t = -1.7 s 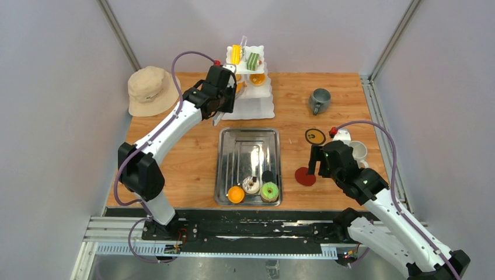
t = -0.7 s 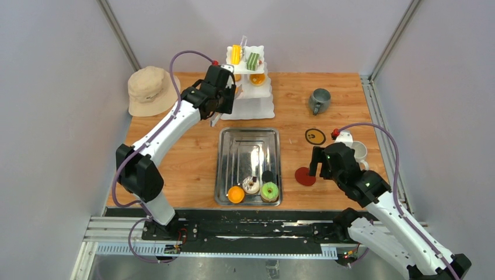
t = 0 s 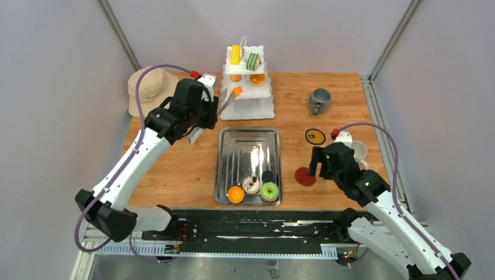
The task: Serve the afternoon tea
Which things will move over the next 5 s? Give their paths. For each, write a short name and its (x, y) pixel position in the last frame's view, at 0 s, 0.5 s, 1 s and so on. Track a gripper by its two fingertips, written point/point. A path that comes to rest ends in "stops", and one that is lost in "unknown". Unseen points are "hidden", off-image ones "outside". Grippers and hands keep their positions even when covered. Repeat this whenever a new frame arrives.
metal tongs: (213, 117) (215, 162) (215, 181) (218, 181) (222, 183) (222, 183) (223, 177) (221, 170) (230, 181) (230, 181) (225, 169)
white chocolate-drizzled donut: (251, 185) (251, 185) (251, 185) (251, 185) (252, 185) (253, 182) (253, 182) (253, 182) (254, 182) (253, 180) (249, 167)
robot's left gripper: (208, 117)/(217, 119) (214, 163)/(222, 169) (212, 182)/(219, 188) (215, 181)/(222, 187) (218, 183)/(226, 189) (219, 183)/(225, 188) (220, 178)/(225, 183) (220, 171)/(225, 174) (229, 182)/(232, 187) (230, 184)/(233, 187) (224, 168)/(228, 171)

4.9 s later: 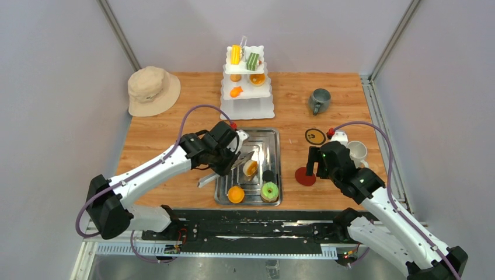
metal tongs: (226, 169) (222, 166) (217, 168) (219, 173) (231, 170) (237, 168) (240, 169) (241, 169) (241, 169) (240, 168) (237, 164)
white chocolate-drizzled donut: (250, 168) (242, 165) (238, 163) (243, 163) (254, 161) (258, 159) (259, 159) hidden hidden hidden hidden
robot's left gripper: (226, 170)/(229, 173) (220, 164)/(224, 166) (214, 169)/(218, 171) (214, 176)/(218, 178) (233, 172)/(237, 174) (235, 165)/(240, 171) (234, 164)/(241, 173) (236, 165)/(243, 174) (236, 166)/(243, 176) (235, 166)/(238, 172) (235, 160)/(240, 164)

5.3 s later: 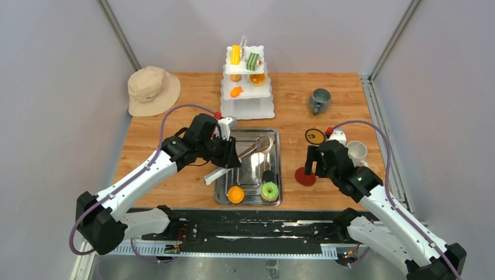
metal tongs: (236, 161) (237, 166) (229, 166) (220, 163) (218, 159) (225, 160) (229, 159) (231, 158) (232, 156) (229, 140) (232, 121)
white chocolate-drizzled donut: (263, 144) (260, 151) (258, 151) (256, 151) (256, 151) (256, 151) (257, 151) (257, 150) (257, 148) (256, 127) (255, 103)
robot's left gripper: (236, 163)/(241, 165) (237, 170)/(241, 169) (232, 167)/(235, 165) (220, 165)/(224, 165) (217, 162)/(223, 162) (223, 165)/(230, 166) (226, 162)/(233, 163) (228, 165)/(235, 165) (230, 160)/(235, 161) (227, 147)/(233, 148) (231, 117)/(237, 116)

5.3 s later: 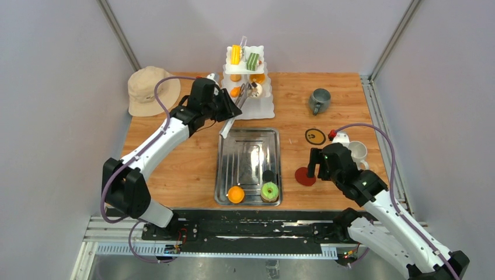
metal tongs: (236, 110) (238, 105) (236, 106) (231, 117) (234, 156) (240, 175) (241, 175) (237, 173) (234, 173) (233, 181) (235, 183)
robot's left gripper: (236, 113)/(241, 111) (237, 110)/(243, 107) (233, 111)/(242, 107) (226, 110)/(235, 108) (230, 161)/(238, 164) (233, 176)/(240, 182) (239, 176)/(246, 183) (230, 169)/(236, 176) (230, 169)/(236, 176) (228, 178)/(234, 186) (230, 177)/(236, 186)

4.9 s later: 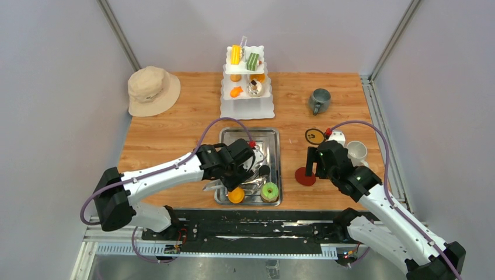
metal tongs: (234, 183) (236, 185) (231, 166) (225, 149) (235, 138) (246, 127) (253, 119) (254, 114) (254, 114) (251, 123) (245, 135)
dark round cookie: (264, 171) (264, 169) (254, 154) (243, 130) (247, 118) (254, 107) (259, 101) hidden hidden hidden hidden
robot's left gripper: (230, 177)/(236, 186) (232, 179)/(238, 187) (227, 165)/(234, 171) (220, 149)/(229, 151) (230, 138)/(238, 139) (241, 127)/(249, 127) (250, 118)/(258, 118) (253, 112)/(260, 111) (253, 113)/(261, 113) (248, 123)/(256, 124) (244, 136)/(248, 137)

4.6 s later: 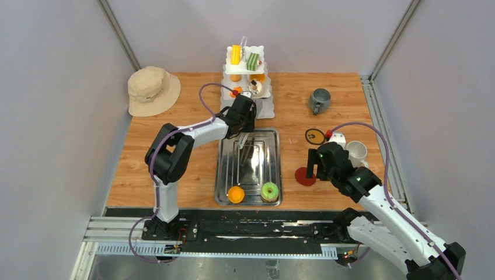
metal tongs: (250, 126) (243, 143) (237, 173) (237, 189) (236, 188) (235, 186) (238, 185) (238, 173) (238, 148) (241, 130) (246, 126)
green frosted donut: (269, 191) (269, 191) (269, 191) (269, 191) (268, 191) (268, 190) (269, 190) (267, 175) (261, 139) (258, 114) (258, 108)
robot's left gripper: (247, 126)/(254, 127) (242, 142)/(246, 143) (236, 175)/(239, 178) (235, 189)/(239, 194) (233, 188)/(238, 193) (232, 188)/(238, 194) (236, 187)/(241, 192) (236, 177)/(241, 182) (231, 146)/(237, 147) (240, 132)/(246, 131) (244, 127)/(249, 126)

